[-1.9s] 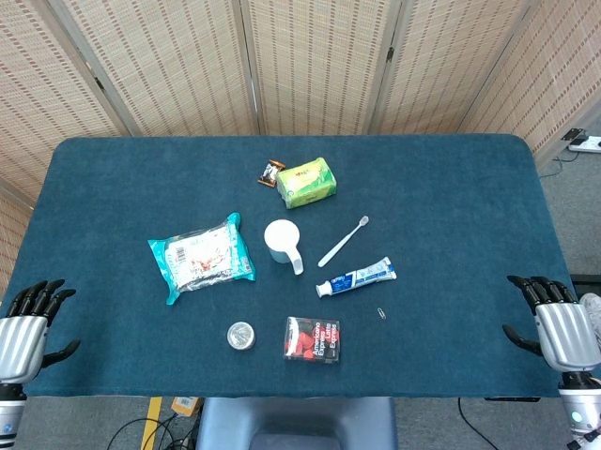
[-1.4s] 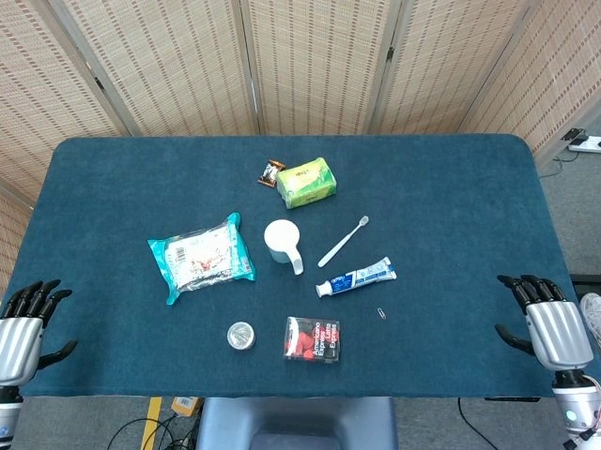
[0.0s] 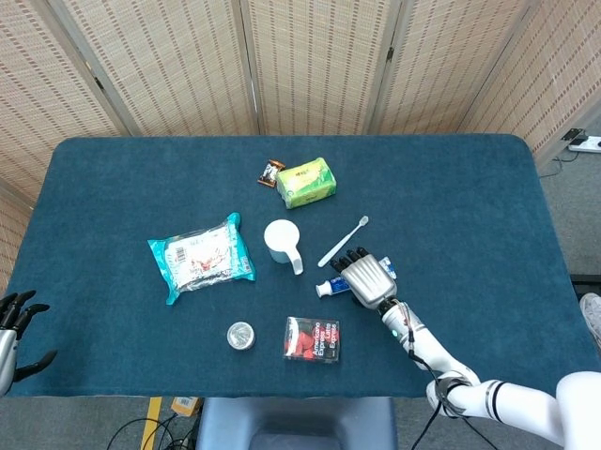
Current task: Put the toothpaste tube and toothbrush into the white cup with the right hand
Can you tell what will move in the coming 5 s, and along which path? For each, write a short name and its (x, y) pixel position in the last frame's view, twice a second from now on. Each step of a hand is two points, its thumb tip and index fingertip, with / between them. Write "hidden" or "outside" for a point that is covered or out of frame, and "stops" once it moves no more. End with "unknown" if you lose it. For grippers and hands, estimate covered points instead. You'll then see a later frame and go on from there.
blue and white toothpaste tube: (357, 278) (357, 278) (353, 278) (347, 281) (340, 286) (351, 285) (374, 285) (379, 286) (379, 286) (373, 283) (355, 273)
left robot hand: (56, 352)/(49, 307) (55, 352)/(49, 307) (54, 353)/(47, 308) (53, 353)/(47, 309) (56, 352)/(49, 308) (61, 353)/(57, 309) (69, 353)/(66, 309) (69, 354)/(66, 310) (65, 356)/(61, 312) (61, 356)/(58, 312) (58, 356)/(54, 312)
right robot hand: (354, 299)/(331, 262) (345, 294)/(326, 264) (340, 292)/(323, 266) (334, 293)/(319, 269) (337, 295)/(327, 272) (363, 292)/(356, 266) (394, 293)/(385, 253) (396, 296)/(386, 254) (379, 298)/(370, 269) (367, 293)/(360, 270) (355, 282)/(351, 260)

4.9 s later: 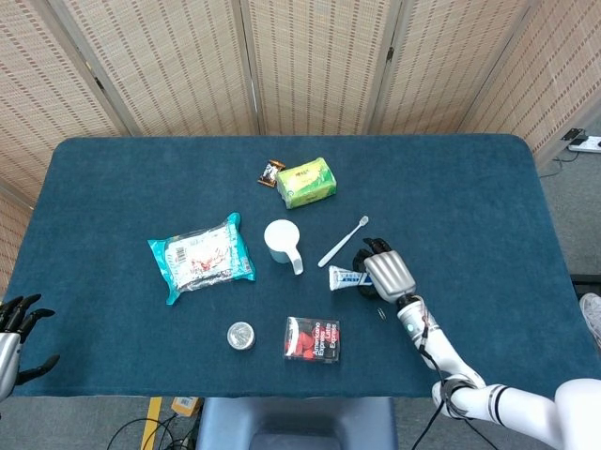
blue and white toothpaste tube: (362, 278) (329, 250) (304, 223) (289, 218) (282, 223) (282, 232) (281, 236) stops
left robot hand: (58, 356)/(54, 312) (58, 357)/(53, 313) (53, 360)/(47, 317) (51, 362)/(44, 318) (50, 364)/(43, 320) (49, 366)/(42, 322) (50, 365)/(44, 321) (53, 363)/(48, 319) (52, 365)/(46, 321) (48, 367)/(42, 323) (47, 367)/(40, 323)
right robot hand: (360, 287)/(354, 267) (335, 260)/(335, 231) (308, 233)/(307, 205) (292, 226)/(294, 198) (284, 230)/(286, 205) (284, 237)/(285, 208) (292, 237)/(286, 190) (332, 226)/(323, 182) (353, 244)/(340, 221) (339, 257)/(324, 240) (335, 264)/(321, 249)

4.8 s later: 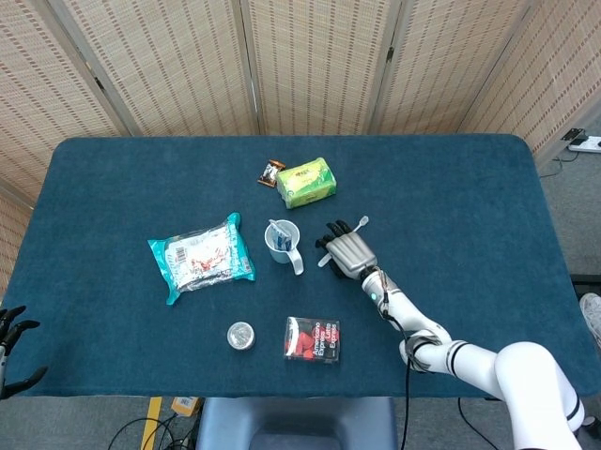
white toothbrush: (343, 242) (345, 243) (347, 245) (348, 246) (347, 248) (346, 251) stops
right robot hand: (331, 261)/(316, 245) (342, 267)/(329, 252) (373, 264)/(360, 248) (364, 257)/(351, 241) (344, 256)/(331, 241) stops

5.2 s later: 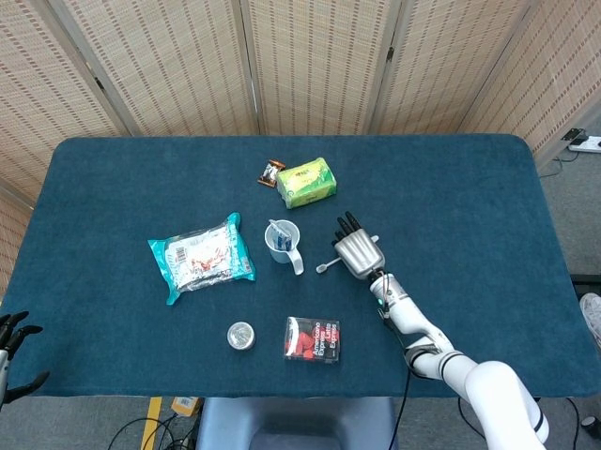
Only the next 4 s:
white toothbrush: (348, 253) (347, 248) (345, 232) (321, 227) (292, 219) (285, 223) (273, 228) stops
left robot hand: (48, 372)/(42, 329) (47, 371)/(41, 328) (49, 370)/(43, 326) (49, 370)/(43, 326) (44, 373)/(38, 329) (43, 375)/(37, 330) (46, 370)/(40, 326) (55, 362)/(50, 318) (76, 348)/(72, 304)
right robot hand: (344, 258)/(332, 244) (343, 254)/(333, 238) (341, 237)/(337, 224) (319, 228)/(316, 215) (292, 219)/(290, 207) (286, 224)/(284, 212) (297, 222)/(288, 202) (357, 224)/(346, 208) (471, 274)/(461, 241)

